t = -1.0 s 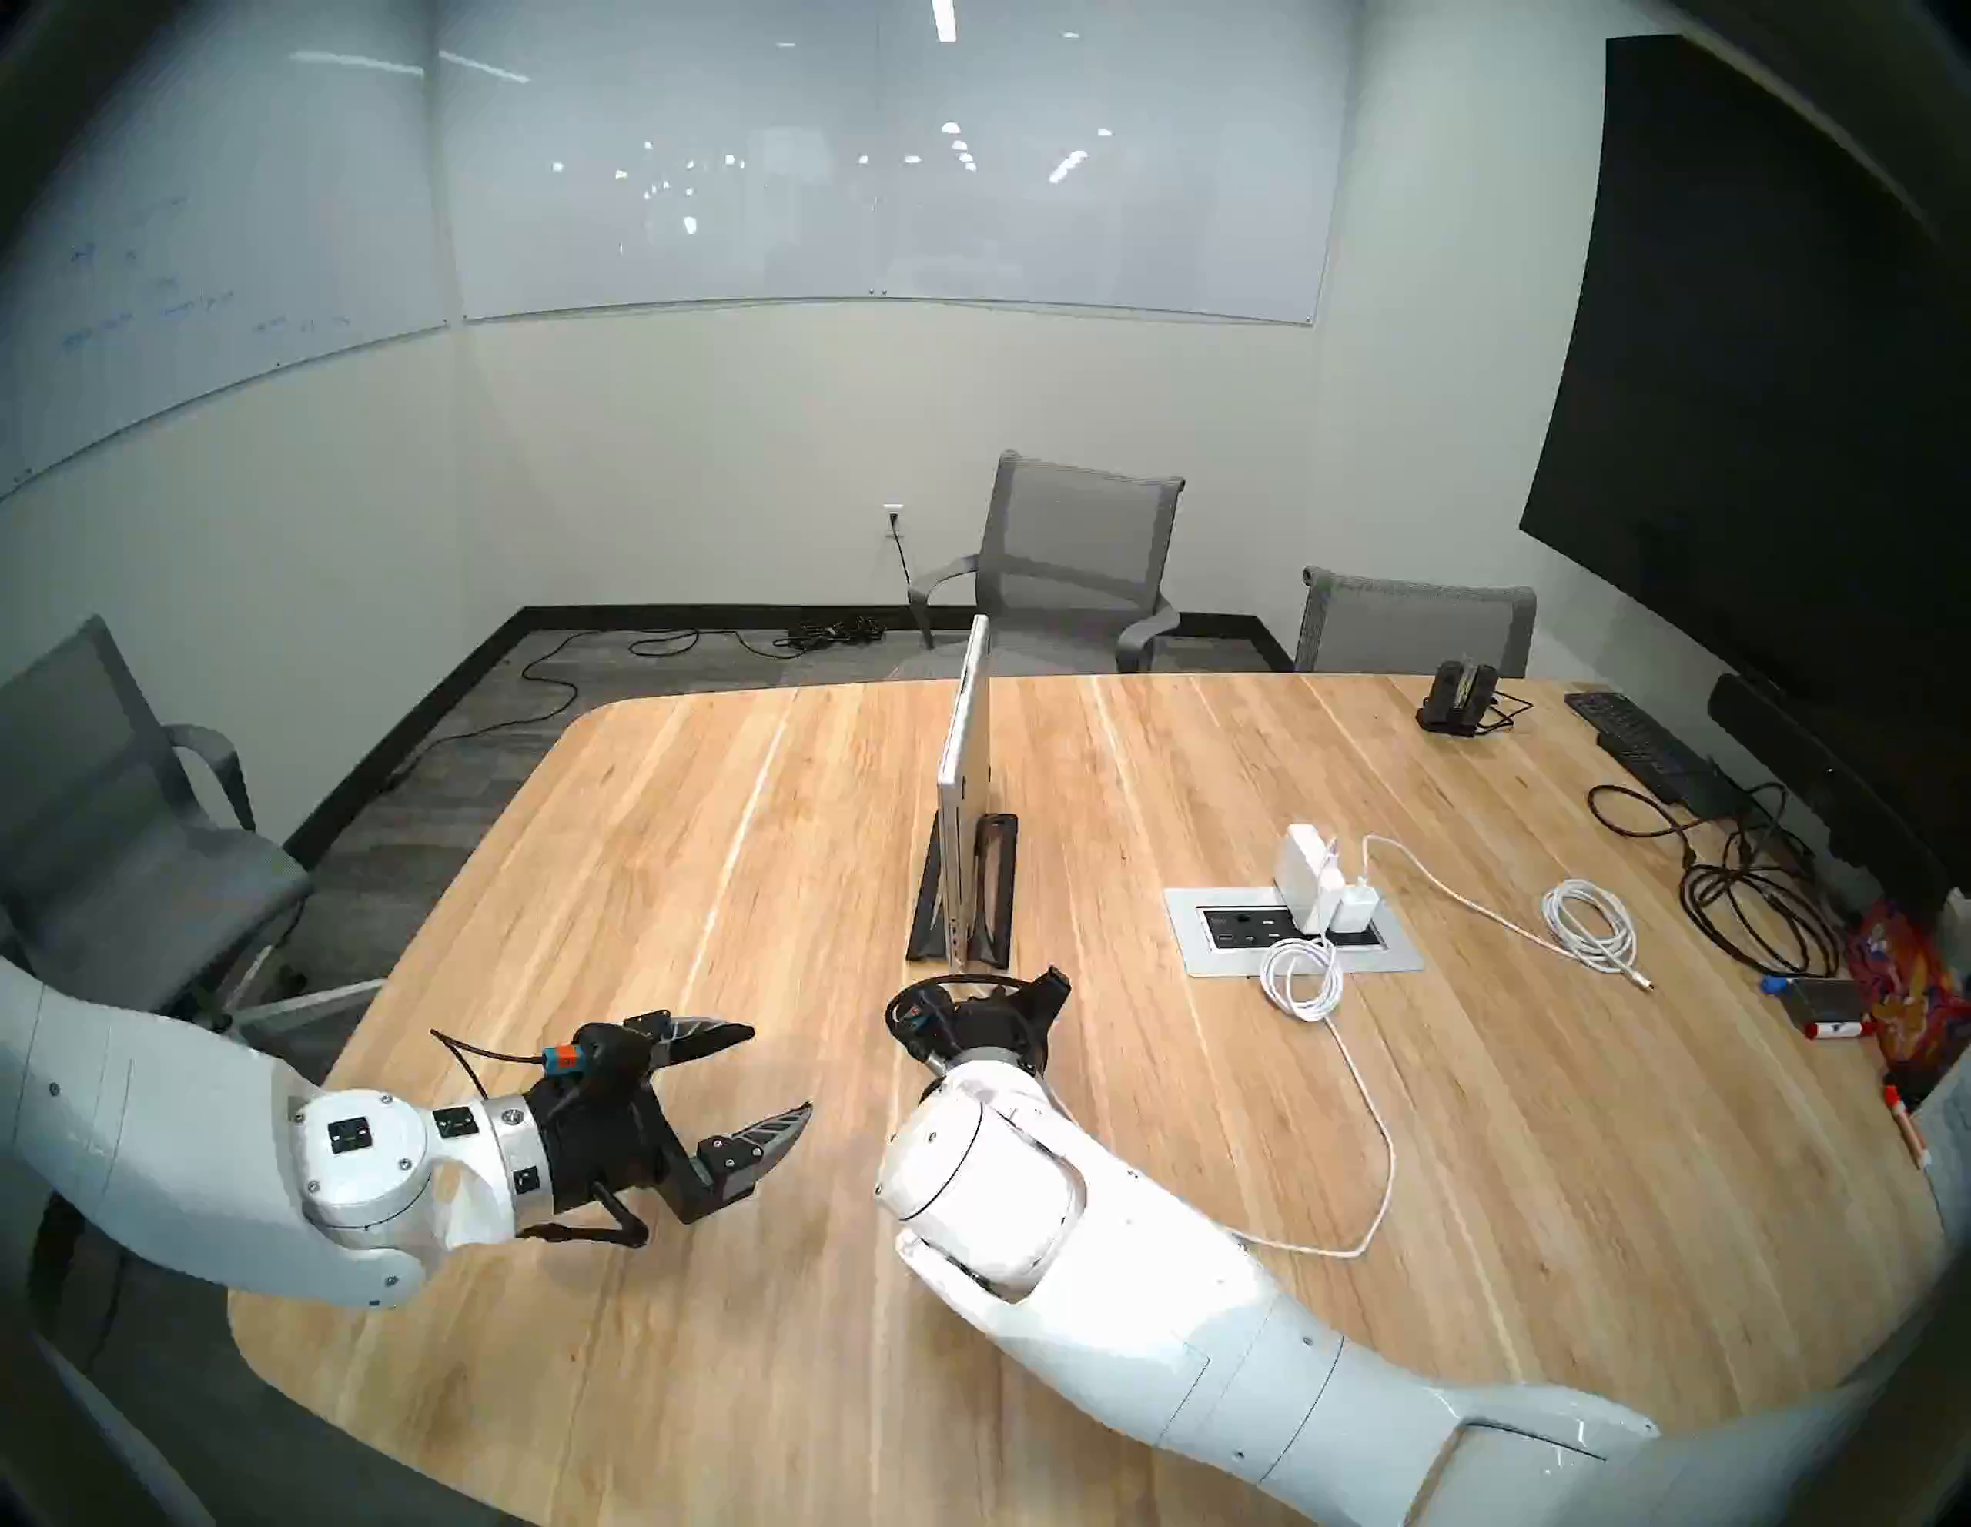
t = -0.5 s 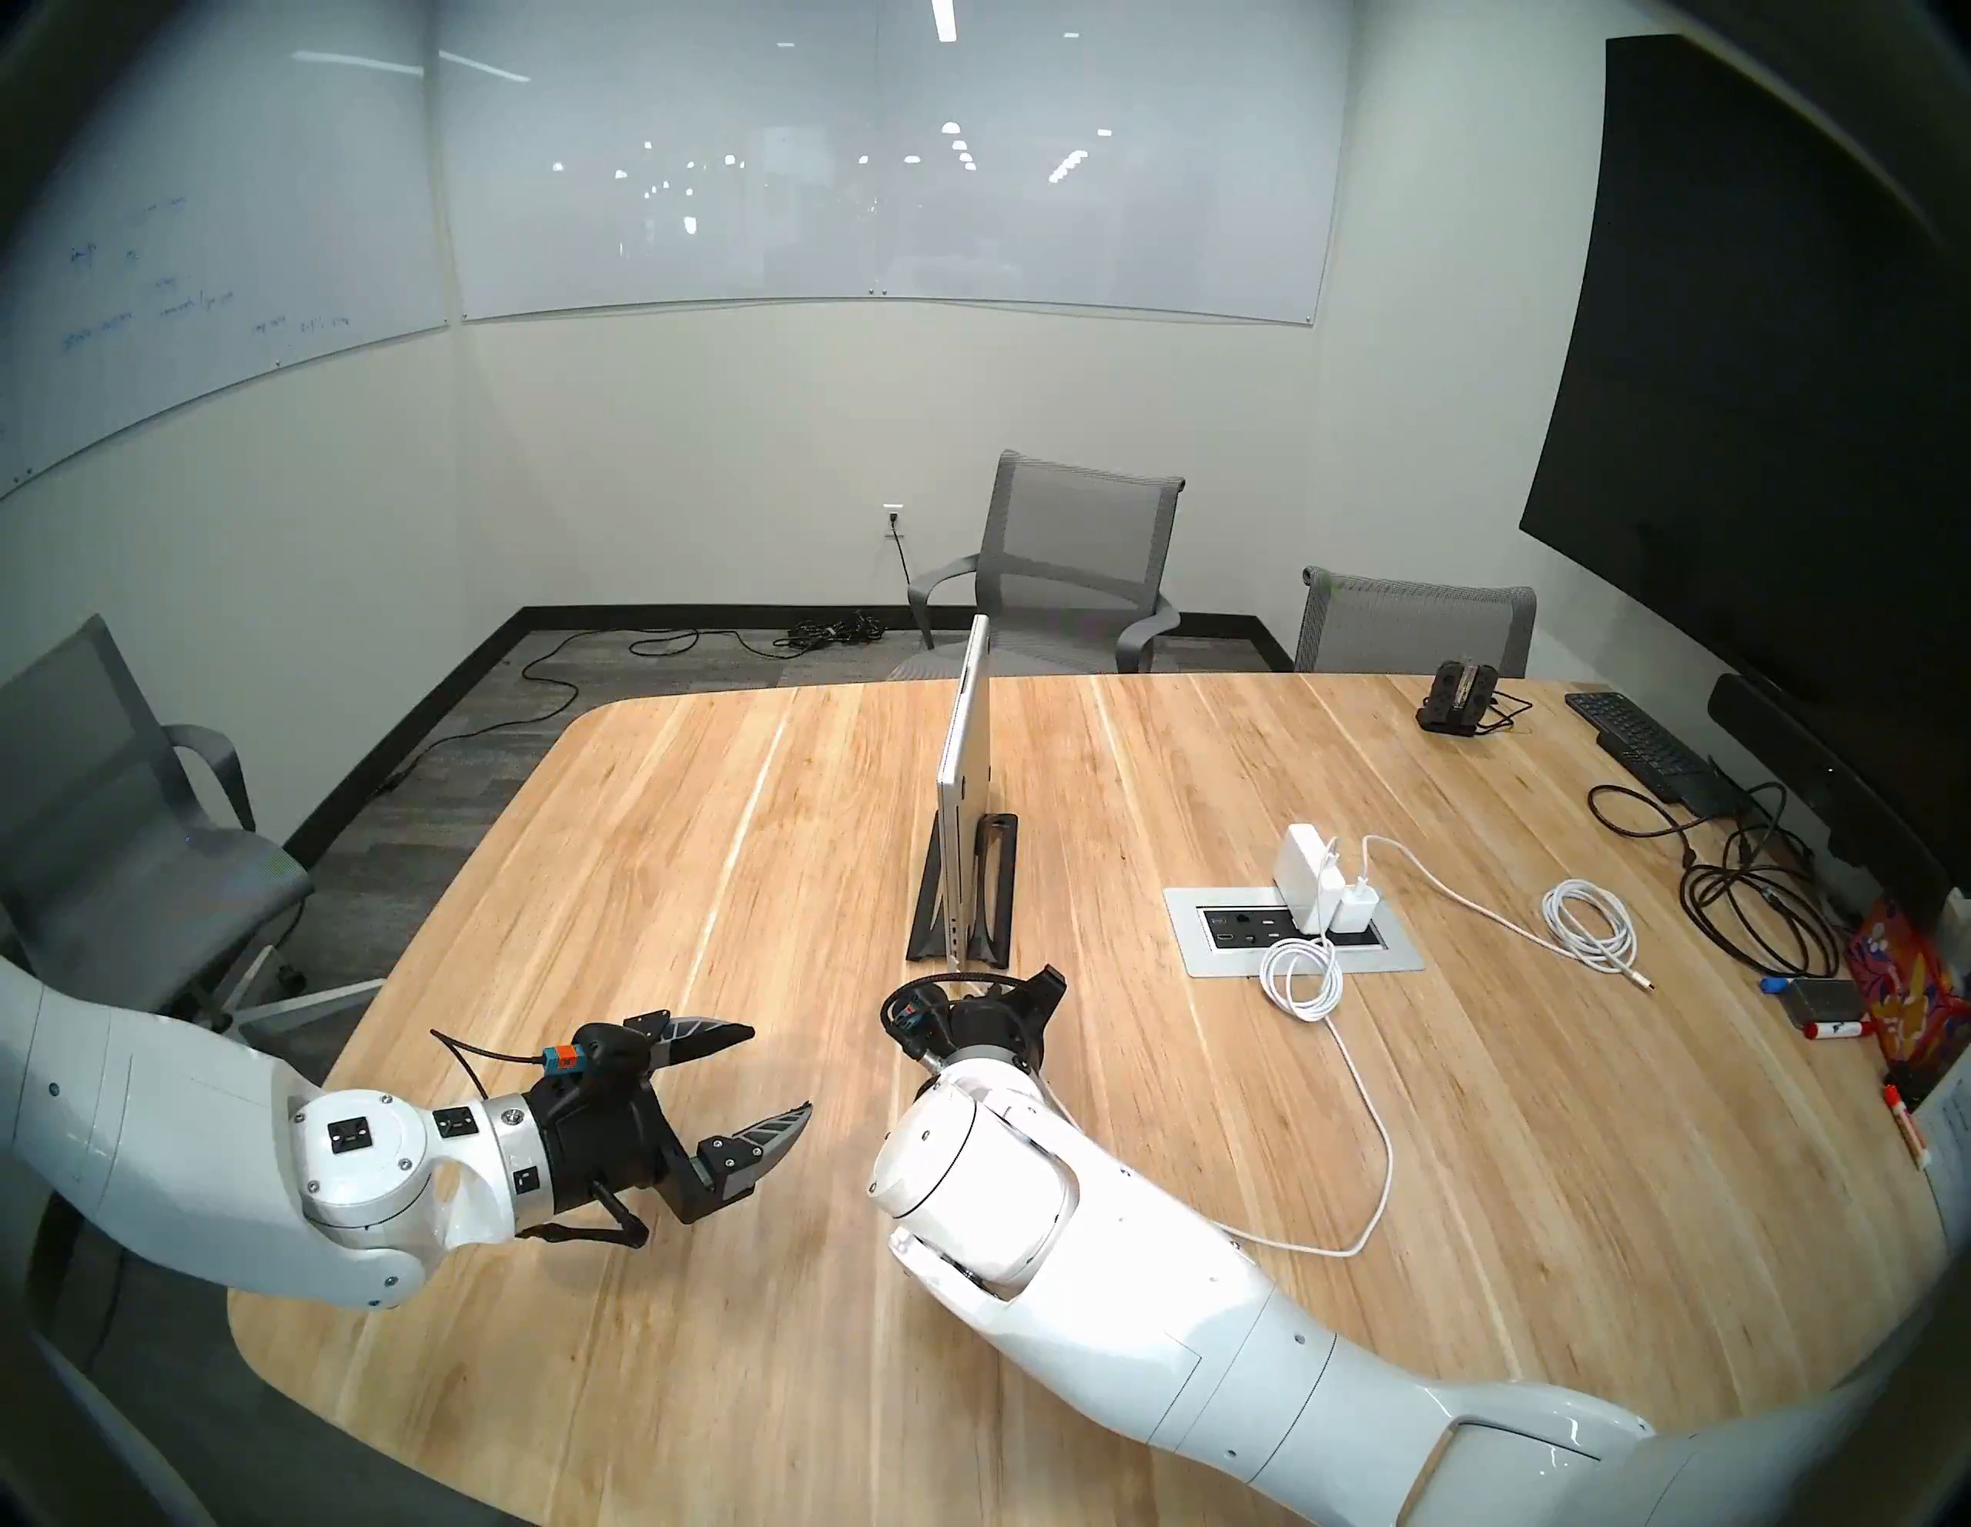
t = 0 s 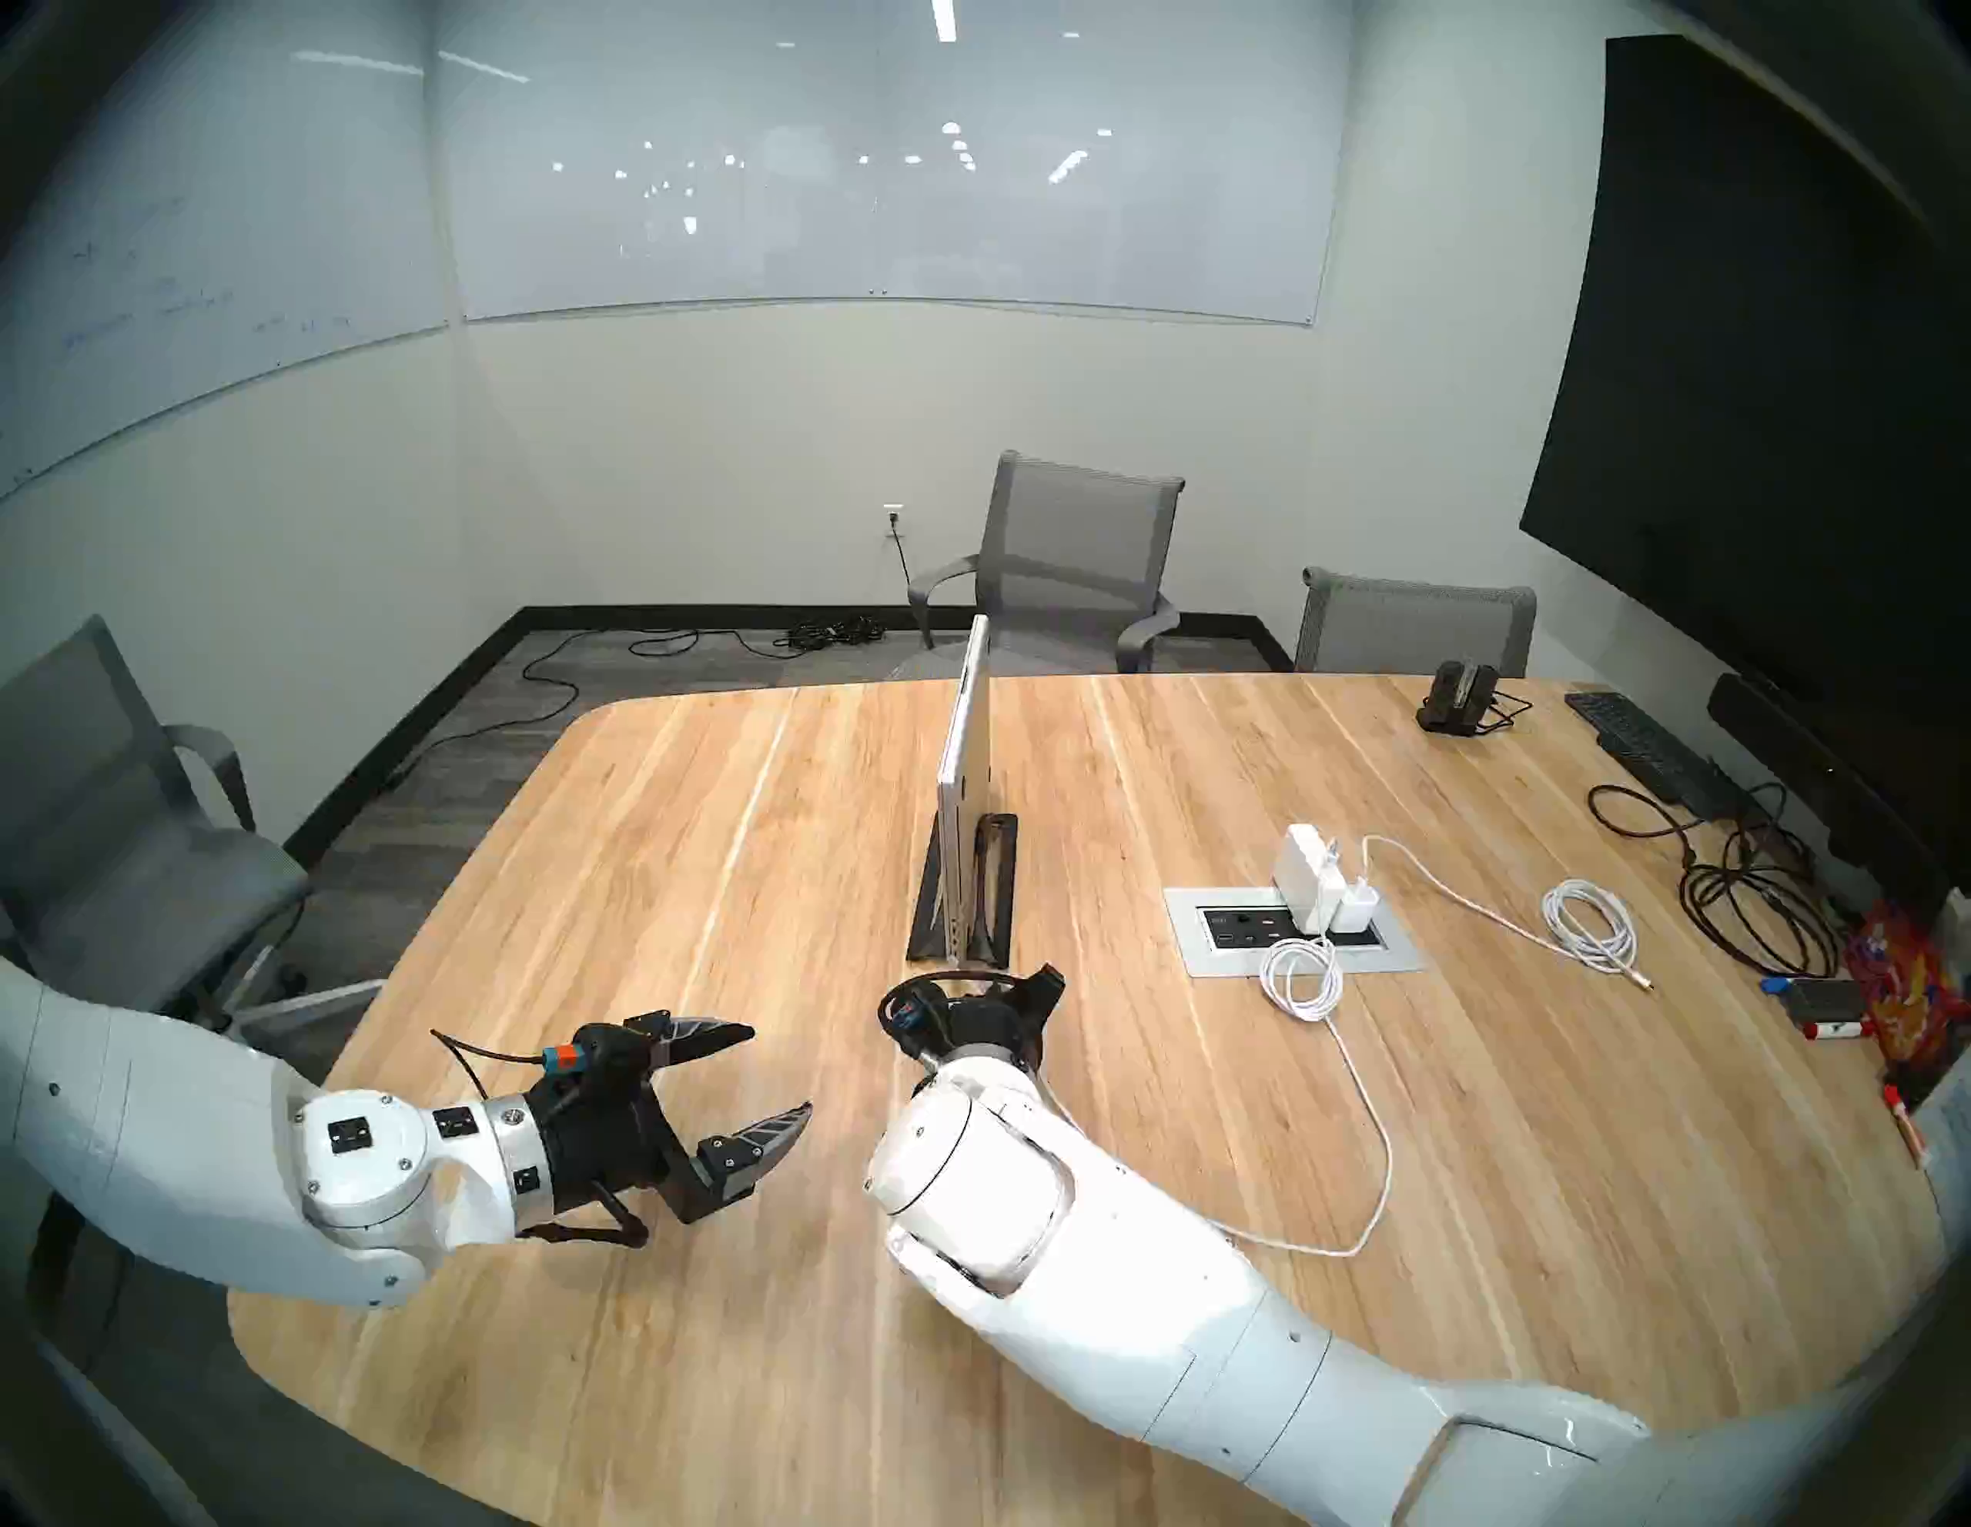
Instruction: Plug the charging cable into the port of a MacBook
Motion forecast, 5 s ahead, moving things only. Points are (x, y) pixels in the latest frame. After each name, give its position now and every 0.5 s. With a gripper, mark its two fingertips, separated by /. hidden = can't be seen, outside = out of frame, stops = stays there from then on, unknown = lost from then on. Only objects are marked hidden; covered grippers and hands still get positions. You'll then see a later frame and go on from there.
robot's right gripper: (986, 990)/(985, 993) (988, 987)/(985, 990) (1018, 948)/(963, 1001) (1045, 970)/(982, 1026) (1082, 976)/(1004, 1020) (1095, 993)/(1014, 1031) (1116, 983)/(1035, 1022) (1125, 991)/(1047, 1033) (1155, 1012)/(1084, 1063) stops

